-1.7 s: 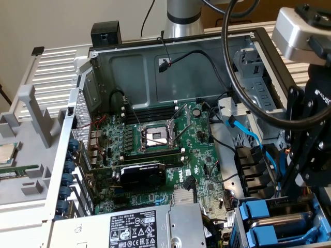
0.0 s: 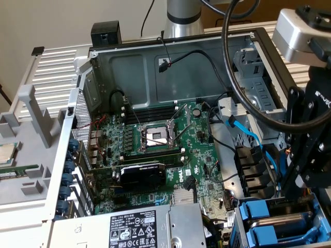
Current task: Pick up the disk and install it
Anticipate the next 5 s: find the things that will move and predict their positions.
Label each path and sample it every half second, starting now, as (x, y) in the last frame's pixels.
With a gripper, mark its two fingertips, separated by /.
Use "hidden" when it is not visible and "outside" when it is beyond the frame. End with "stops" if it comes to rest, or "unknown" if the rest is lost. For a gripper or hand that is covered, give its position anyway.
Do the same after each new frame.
black two-finger gripper: (282, 192)/(289, 199) (280, 183)/(288, 202) (279, 181)/(288, 204) (278, 183)/(289, 207) (279, 184)/(289, 207) (280, 184)/(290, 208) (281, 185)/(291, 208) (282, 186)/(291, 209) (283, 186)/(292, 210) (284, 187)/(294, 211) (285, 188)/(295, 213)

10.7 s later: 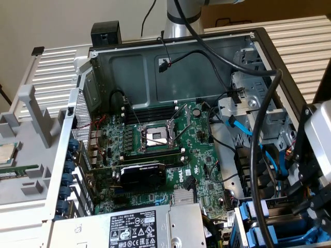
black two-finger gripper: (287, 192)/(294, 211) (286, 192)/(293, 211) (286, 194)/(292, 209) (287, 197)/(292, 206) (287, 197)/(292, 206) (287, 197)/(292, 206) (287, 196)/(292, 205) stops

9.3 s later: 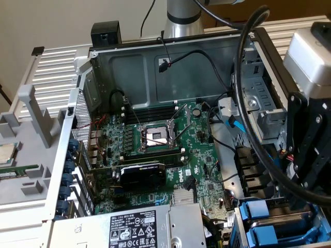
black two-finger gripper: (285, 194)/(291, 204) (285, 193)/(290, 203) (284, 193)/(289, 202) (283, 192)/(288, 202) (282, 192)/(288, 201) (282, 191)/(287, 201) (281, 191)/(287, 200) (281, 190)/(286, 199) (280, 189)/(286, 198) stops

